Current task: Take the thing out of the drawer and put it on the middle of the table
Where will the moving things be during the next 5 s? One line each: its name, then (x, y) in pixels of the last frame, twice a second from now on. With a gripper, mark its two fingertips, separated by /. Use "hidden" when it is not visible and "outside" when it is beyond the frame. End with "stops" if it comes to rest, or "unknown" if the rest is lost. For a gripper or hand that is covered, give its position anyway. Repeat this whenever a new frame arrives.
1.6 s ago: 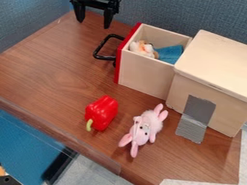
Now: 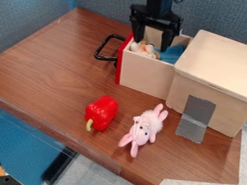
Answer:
white and tan plush dog: (145, 51) (145, 52) (145, 53) (148, 49) (154, 45) (154, 46) (154, 48) (153, 47) (152, 45) (152, 42) (151, 39)
black robot gripper: (138, 42)/(163, 51) (139, 46)/(157, 53) (142, 47)/(152, 51) (147, 40)/(151, 41) (147, 23)/(154, 25) (136, 18)/(150, 21) (134, 22)/(154, 27) (142, 35)/(167, 46) (143, 42)/(165, 51) (144, 38)/(163, 47) (146, 35)/(161, 43)

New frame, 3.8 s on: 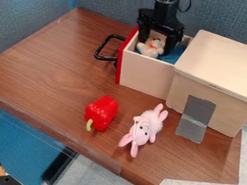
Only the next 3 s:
white and tan plush dog: (152, 47) (152, 43) (151, 40) (136, 29) (109, 29) (80, 56) (63, 73)
black robot gripper: (142, 43)/(166, 53) (144, 39)/(164, 49) (145, 36)/(162, 45) (130, 23)/(147, 31) (103, 22)/(120, 30) (74, 51)/(88, 60) (56, 68)/(68, 78)

